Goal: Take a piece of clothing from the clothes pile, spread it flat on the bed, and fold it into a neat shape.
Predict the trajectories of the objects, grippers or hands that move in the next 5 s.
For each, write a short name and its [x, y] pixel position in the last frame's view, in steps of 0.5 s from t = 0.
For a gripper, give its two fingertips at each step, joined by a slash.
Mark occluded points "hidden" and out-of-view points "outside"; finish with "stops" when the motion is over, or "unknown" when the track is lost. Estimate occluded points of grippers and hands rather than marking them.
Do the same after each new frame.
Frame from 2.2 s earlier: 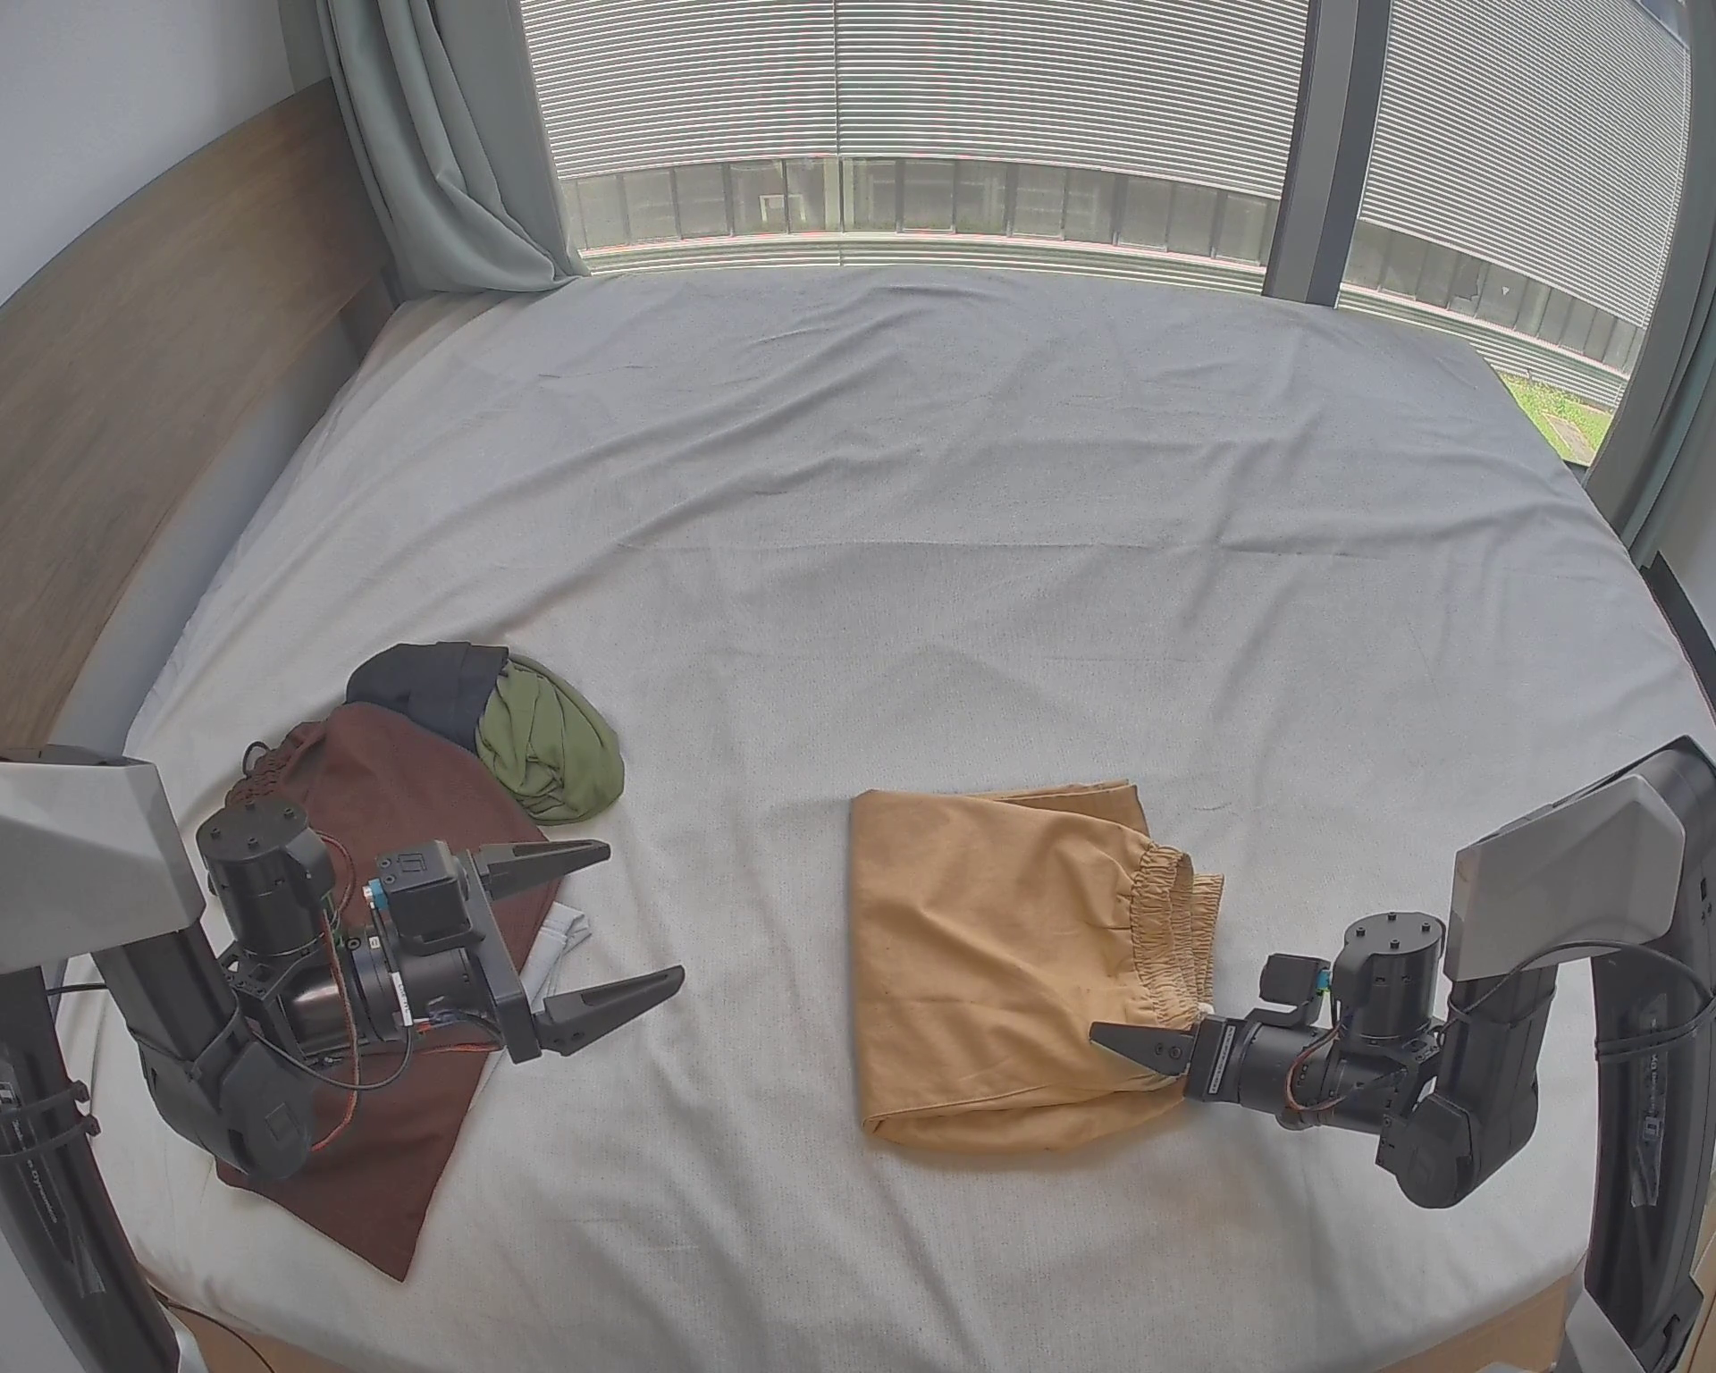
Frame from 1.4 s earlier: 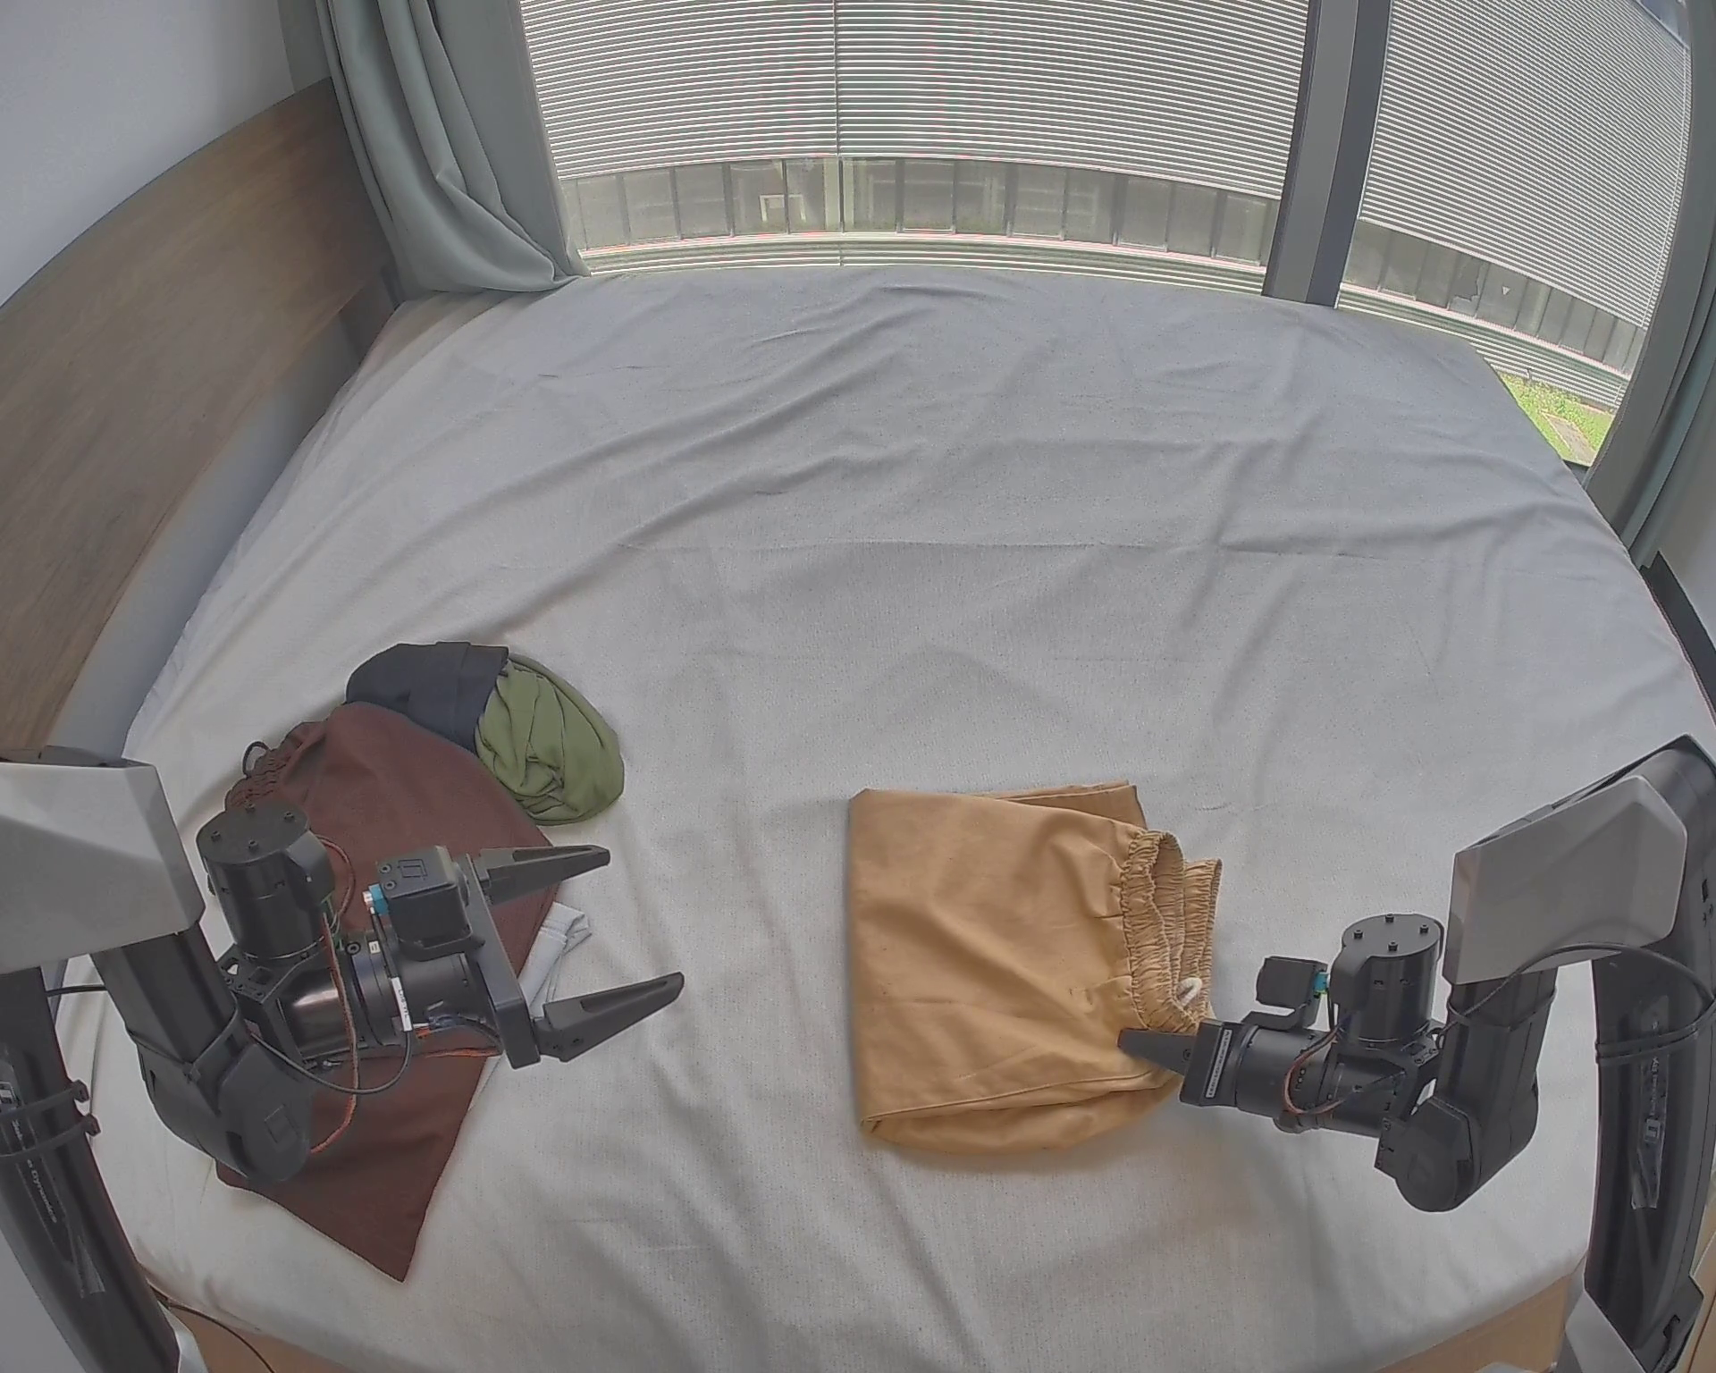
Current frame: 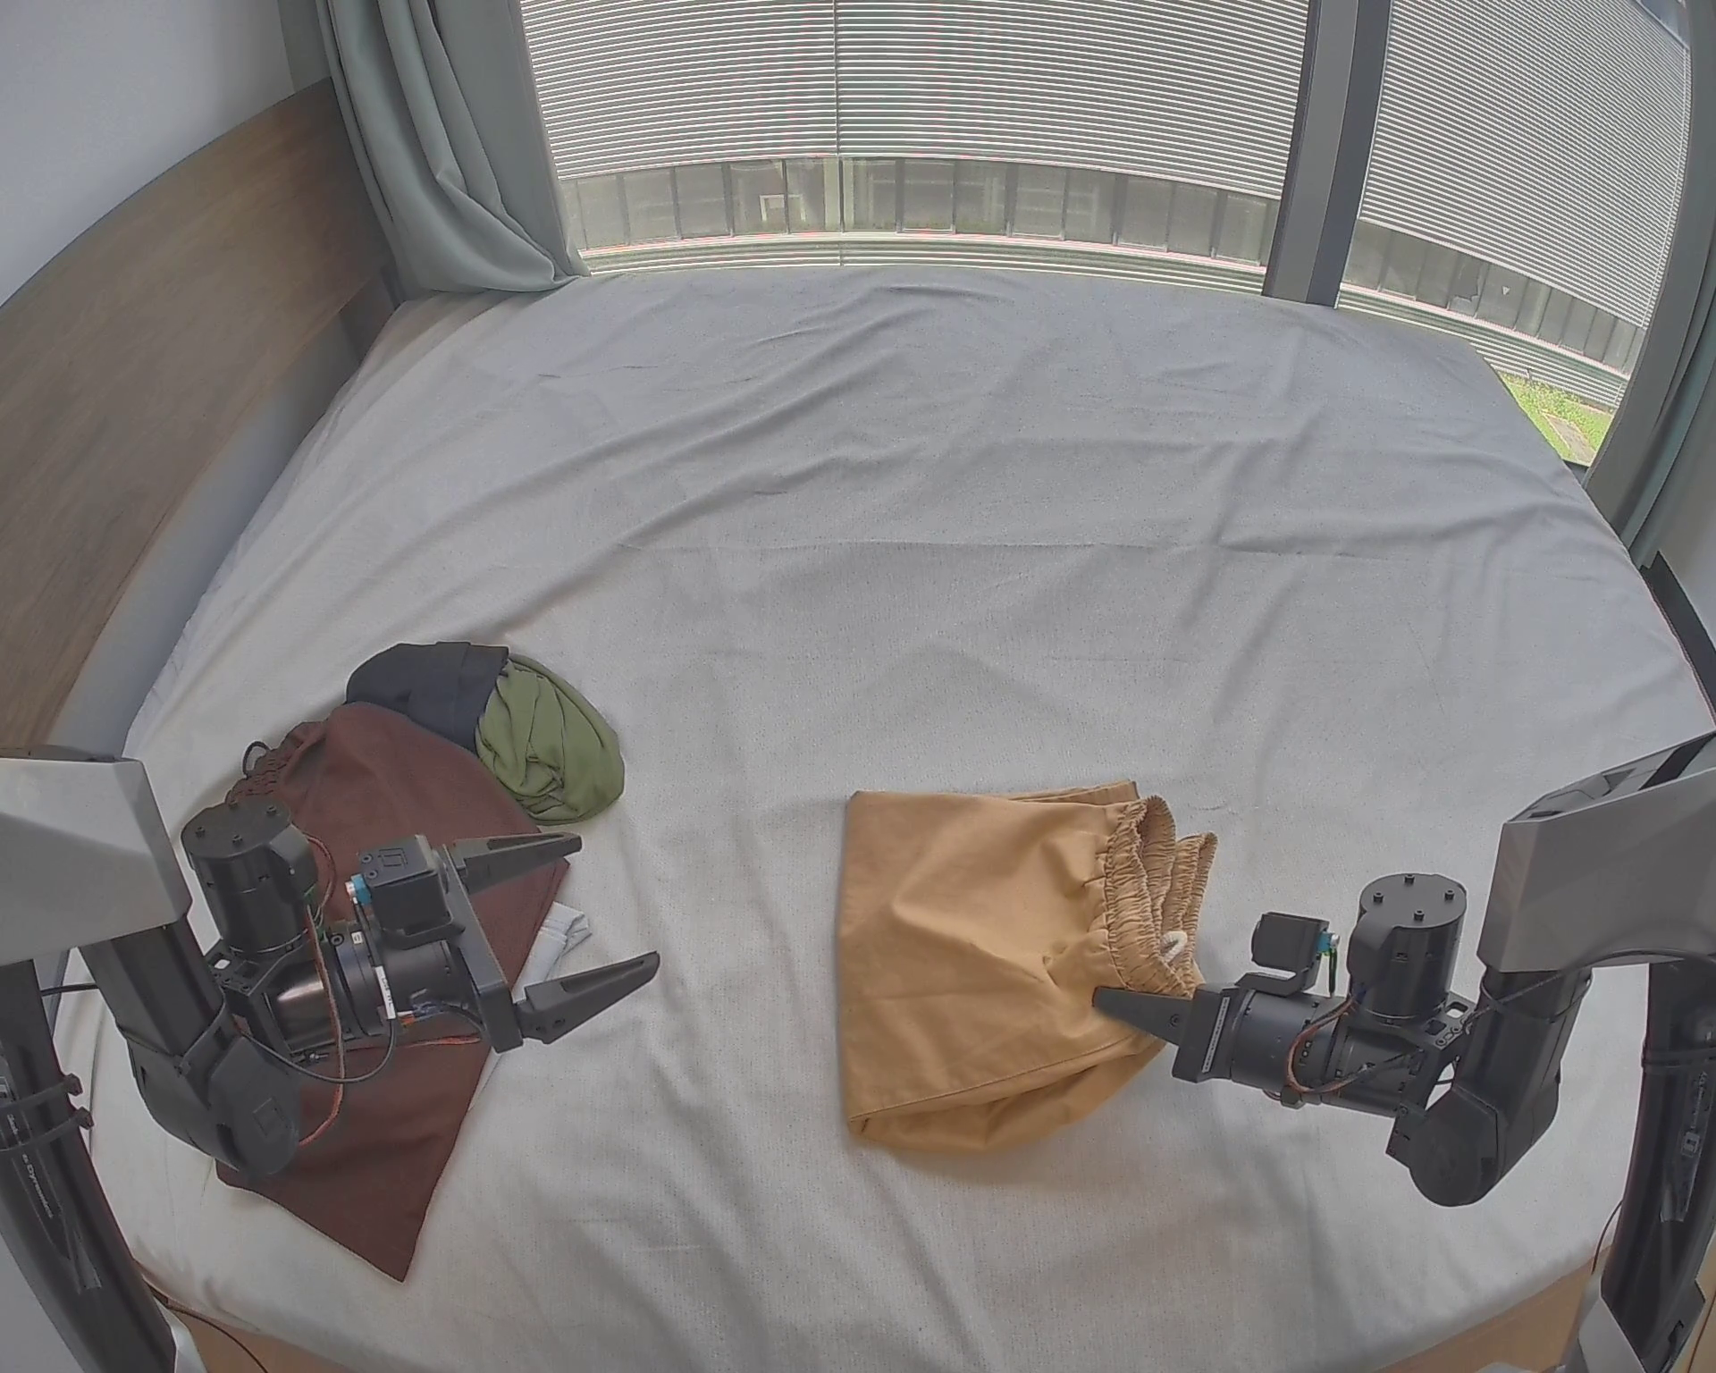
tan folded shorts: [1008, 960] [1006, 955] [1005, 949] [1005, 941] [994, 920] [978, 887] [964, 852] [954, 812] [938, 751] [922, 684] [905, 655]
robot's right gripper: [1097, 991]/[1108, 991] [1093, 981]/[1103, 980] [1089, 966]/[1100, 965] [1087, 952]/[1098, 951] [1073, 910]/[1083, 909] [1058, 842]/[1067, 842] [1045, 799]/[1053, 799] [1035, 738]/[1041, 738] [1015, 676]/[1021, 677] [1008, 592]/[1012, 595] [973, 576]/[978, 579]

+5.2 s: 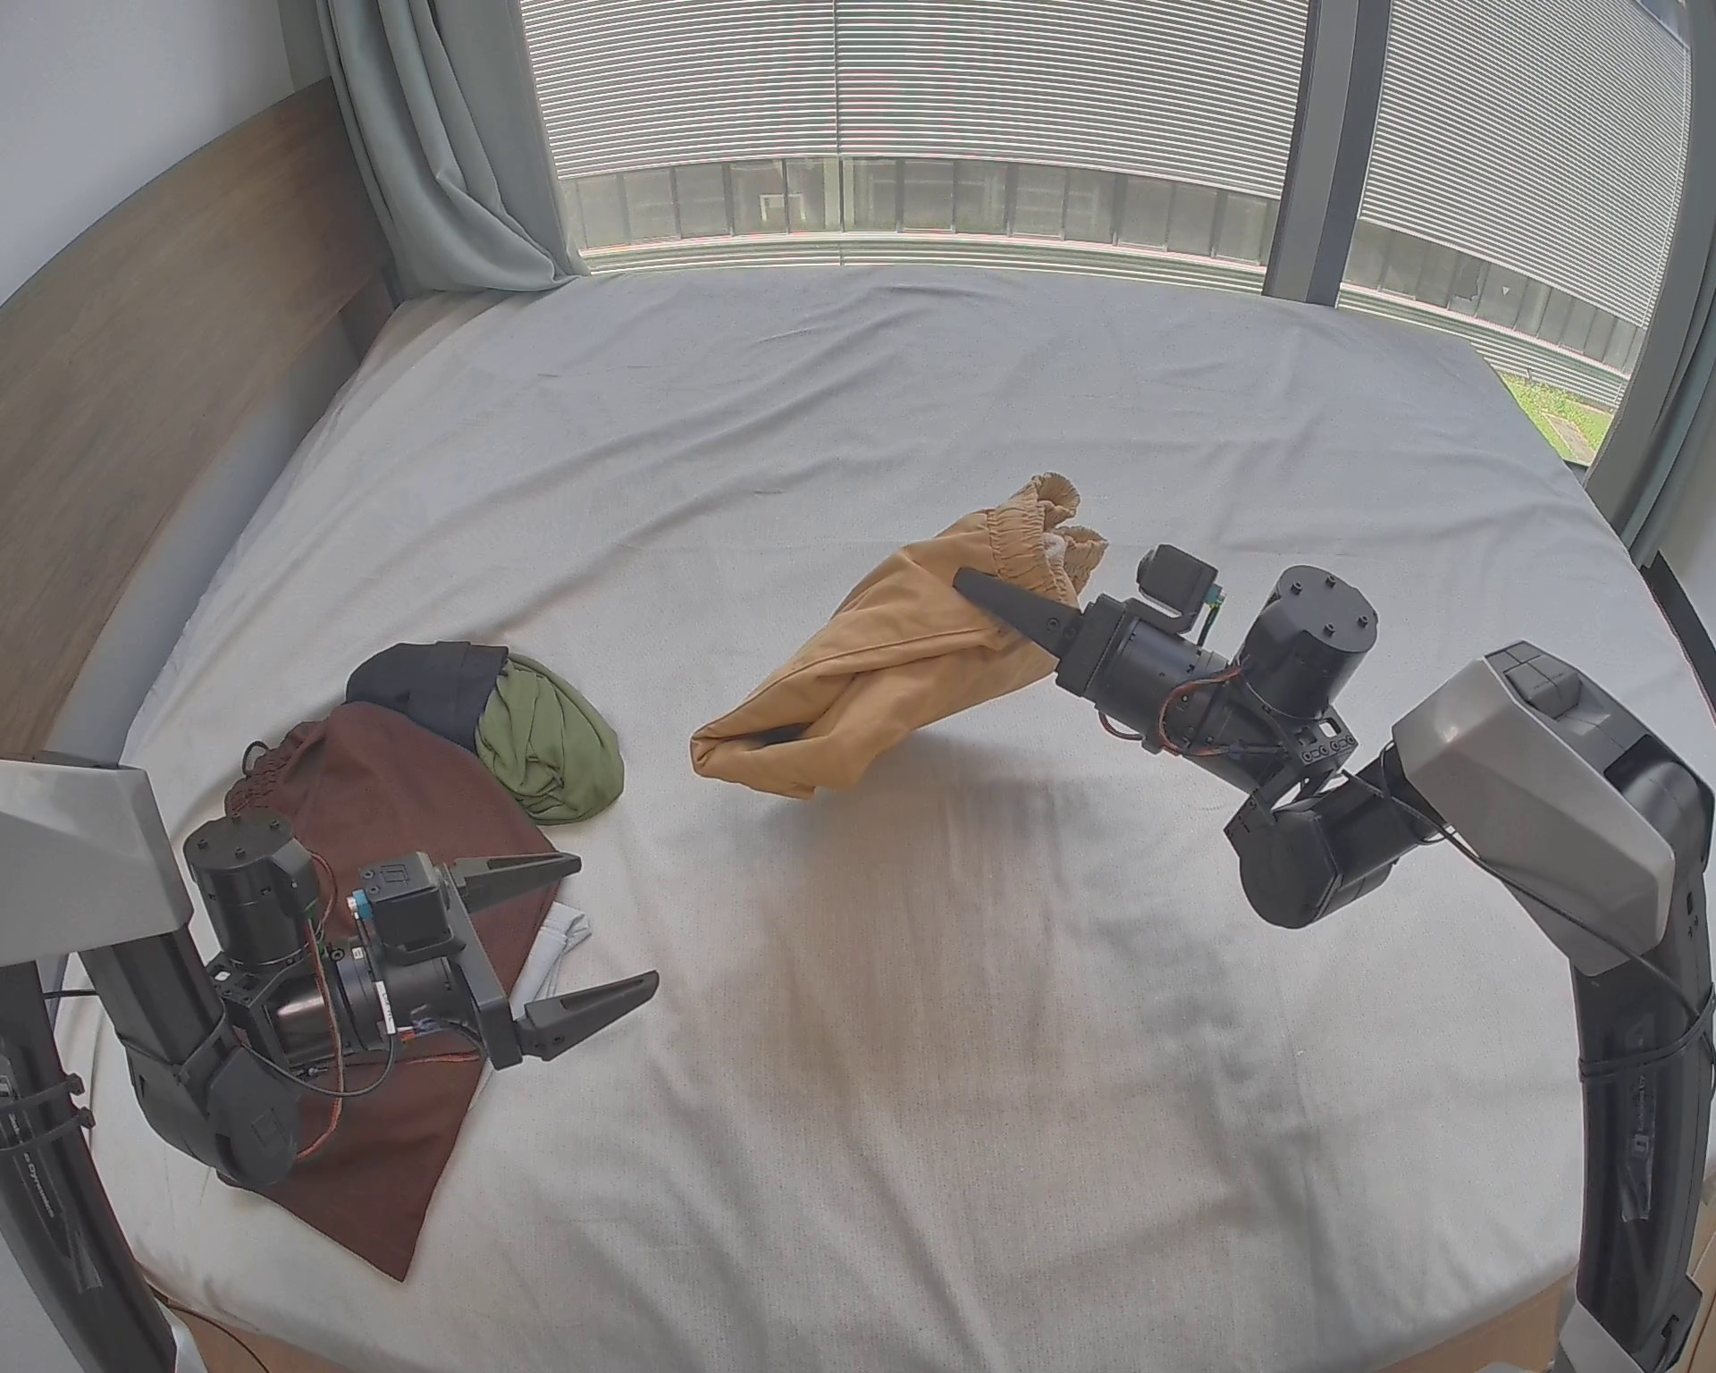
tan folded shorts: [898, 644] [890, 593] [897, 599] [885, 549] [889, 620] [892, 722] [908, 758] [916, 766] stops
robot's right gripper: [963, 574]/[968, 577] [950, 524]/[955, 528] [948, 528]/[953, 532] [946, 467]/[951, 471] [936, 552]/[942, 556] [960, 708]/[966, 712] [995, 795]/[1001, 799] [1007, 824]/[1013, 828] [997, 807]/[1039, 831] [1098, 742]/[1138, 771] [1053, 678]/[1094, 708]

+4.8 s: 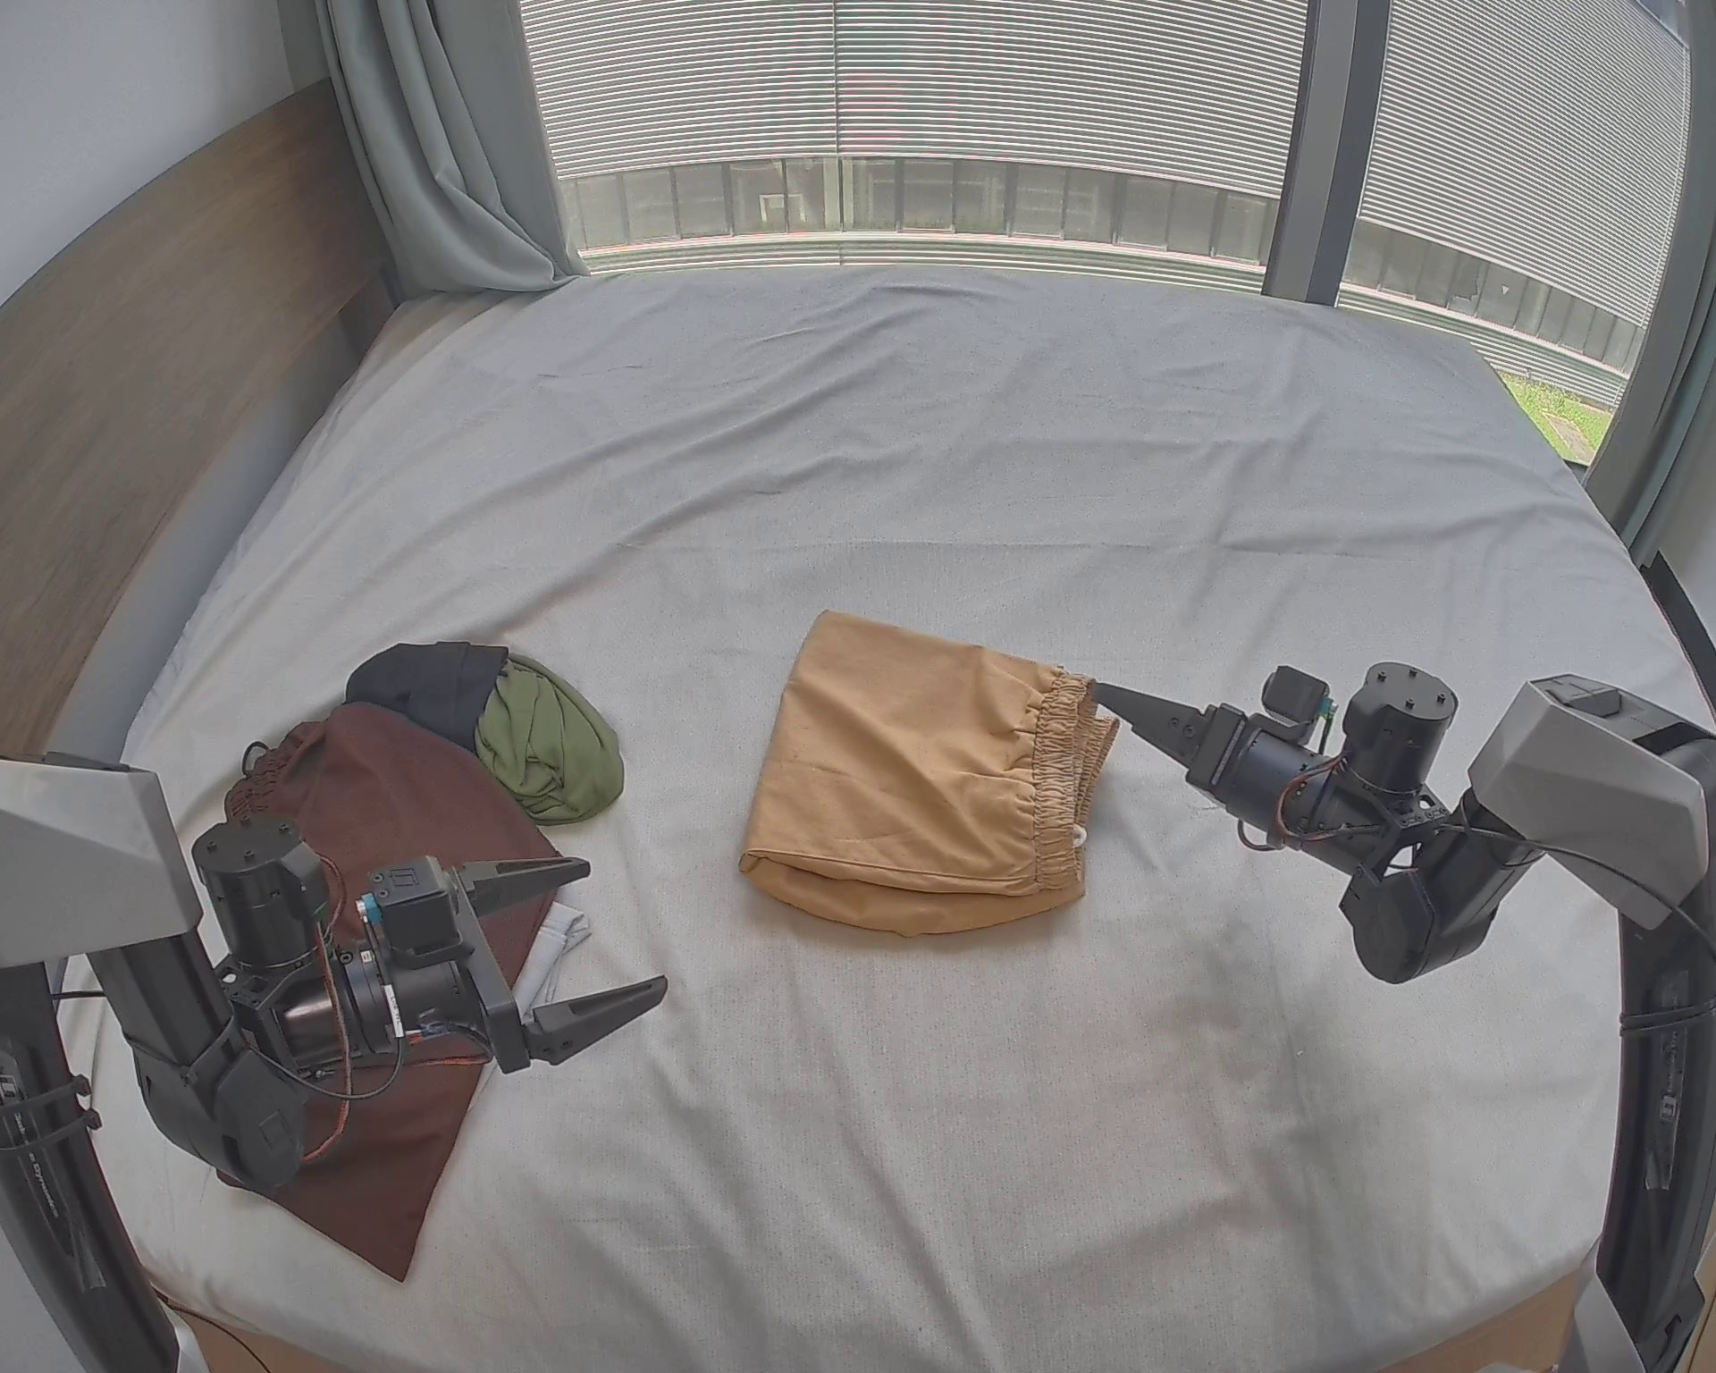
robot's left gripper: [589, 873]/[662, 986] [589, 871]/[661, 984] [590, 872]/[662, 984] [589, 874]/[662, 987] [590, 873]/[662, 987] [590, 870]/[663, 984] [602, 880]/[674, 1003] [708, 983]/[770, 1167] [582, 959]/[665, 1216] [339, 926]/[437, 1133] [188, 1072]/[301, 1285]
robot's right gripper: [1096, 690]/[1136, 721] [1015, 671]/[1059, 700] [1002, 704]/[1047, 732] [996, 727]/[1042, 755] [982, 777]/[1030, 797] [972, 833]/[1023, 845] [1004, 746]/[1058, 761] [1201, 738]/[1269, 720] [1414, 799]/[1490, 744] [1582, 824]/[1645, 756] [1665, 1043]/outside

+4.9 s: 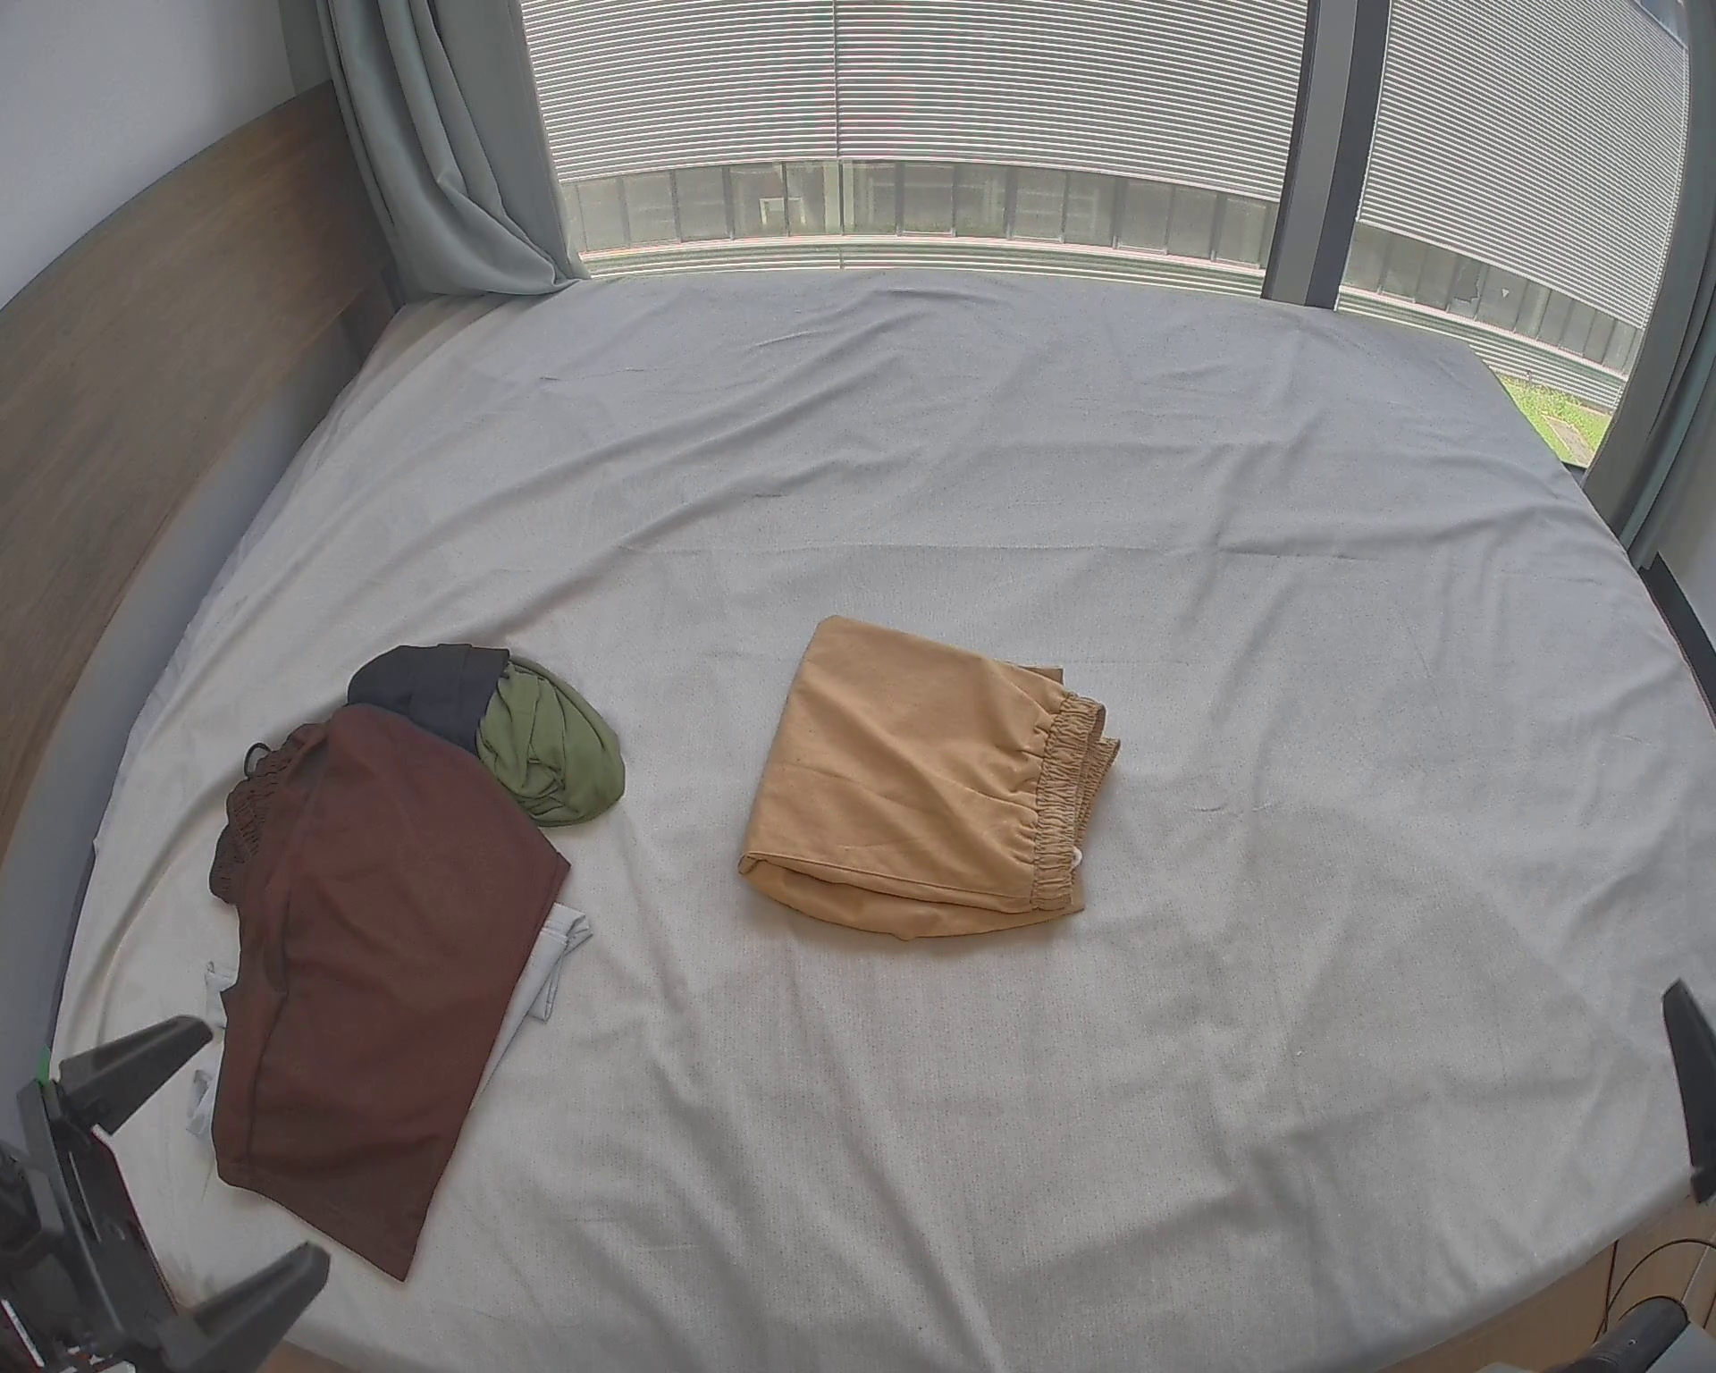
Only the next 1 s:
robot's left gripper: [204, 1028]/[311, 1240] [160, 1164]/[292, 1365] [113, 1147]/[244, 1264]
robot's right gripper: [1674, 982]/outside [1617, 1148]/[1701, 1068] [1611, 1156]/[1702, 1087]

